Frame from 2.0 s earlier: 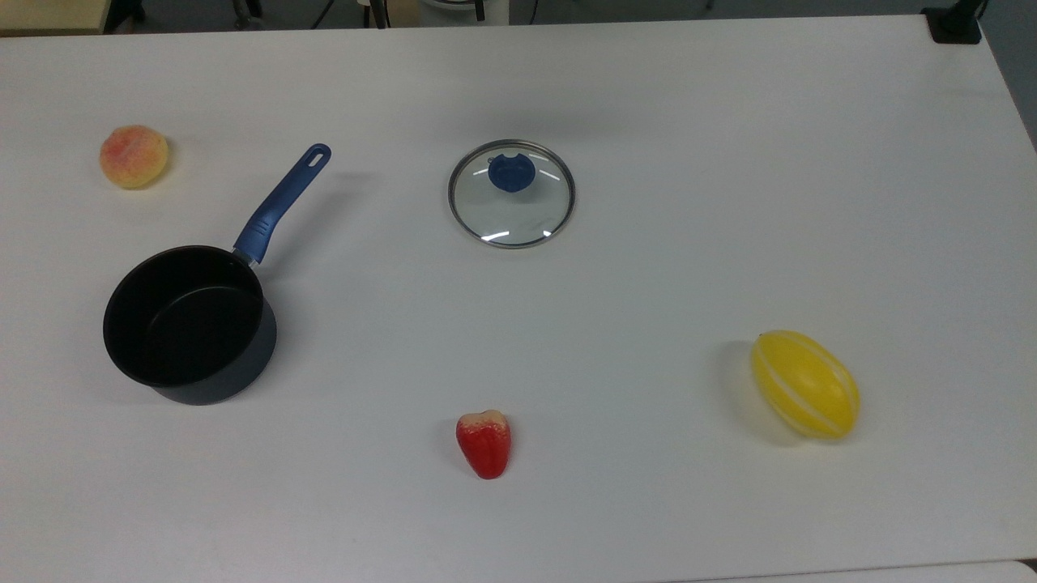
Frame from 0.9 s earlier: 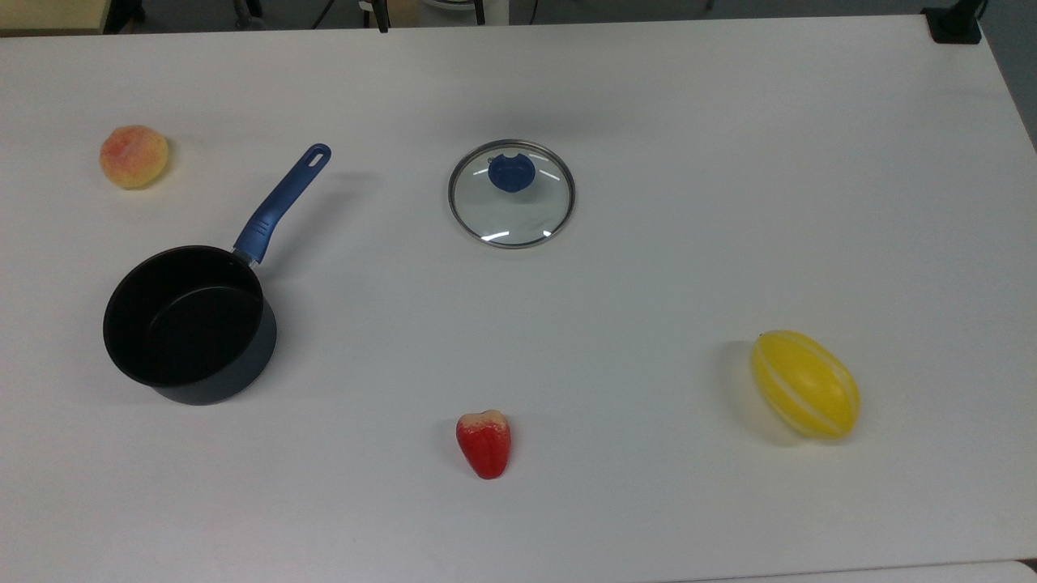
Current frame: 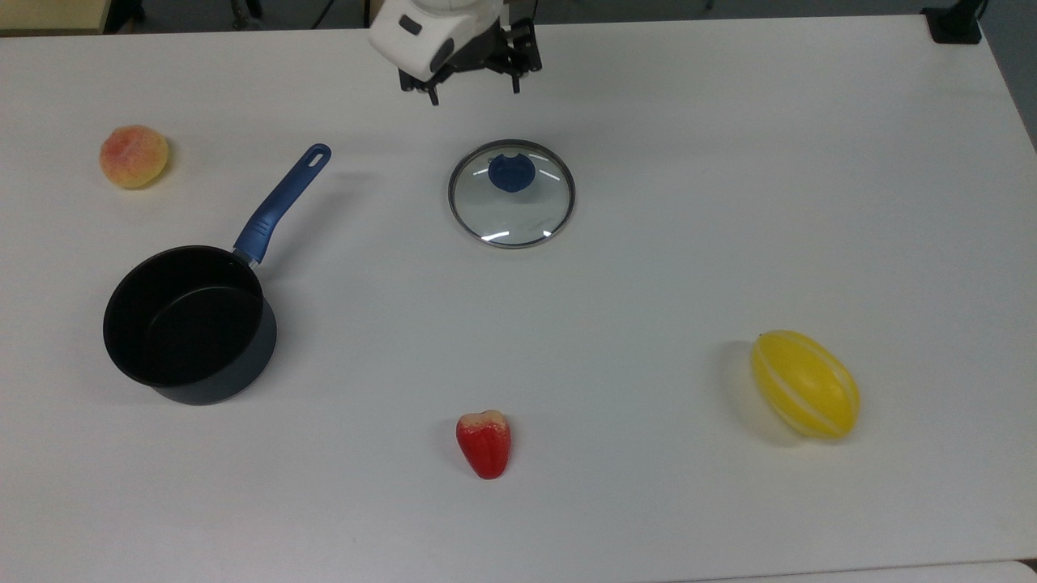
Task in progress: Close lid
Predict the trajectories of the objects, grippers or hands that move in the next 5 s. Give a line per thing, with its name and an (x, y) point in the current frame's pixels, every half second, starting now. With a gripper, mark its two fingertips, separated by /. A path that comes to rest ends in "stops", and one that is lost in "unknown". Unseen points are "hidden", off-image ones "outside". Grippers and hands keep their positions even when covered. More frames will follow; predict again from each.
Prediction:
glass lid with blue knob: (512, 193) (512, 193) (512, 193) (512, 193) (512, 193) (515, 191) (505, 178) (477, 159) (399, 128) (290, 165) (226, 239)
black two-finger robot gripper: (436, 104)/(517, 92) (457, 140)/(535, 129) (475, 162)/(549, 159) (474, 177)/(546, 175) (485, 181)/(539, 181) (489, 181)/(539, 180) (478, 163)/(531, 165) (444, 139)/(504, 146) (357, 97)/(426, 112) (247, 124)/(312, 151) (186, 200)/(246, 229)

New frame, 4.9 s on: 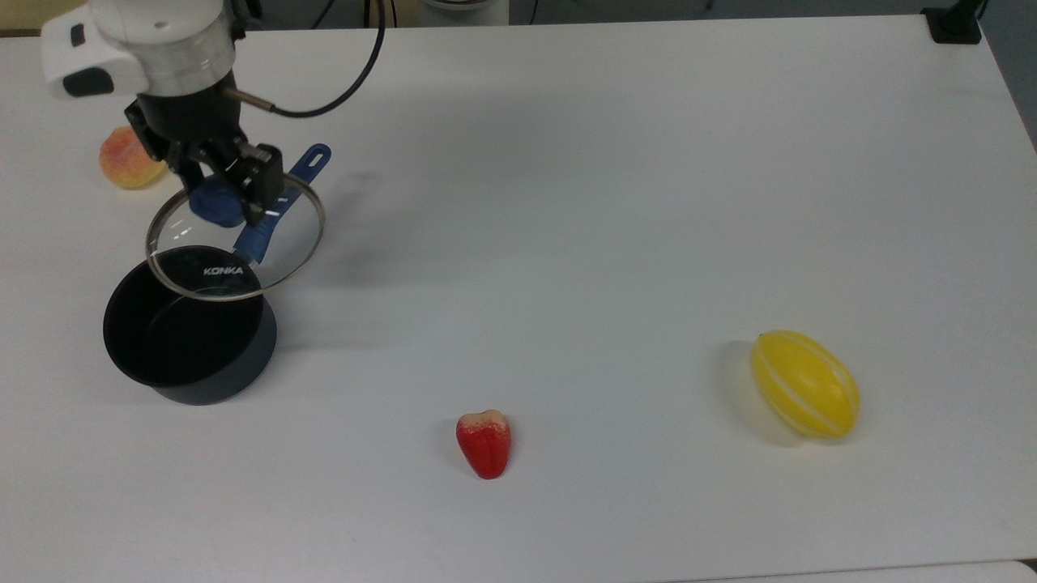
glass lid with blue knob: (233, 233) (187, 274) (175, 301) (178, 309) (181, 311) (184, 311) (186, 317) stops
black two-finger robot gripper: (193, 194)/(253, 223) (150, 233)/(208, 261) (141, 260)/(196, 287) (145, 270)/(201, 296) (147, 272)/(201, 298) (149, 273)/(202, 299) (149, 282)/(201, 311) (148, 289)/(201, 318) (130, 279)/(214, 318) (164, 173)/(251, 212) outside

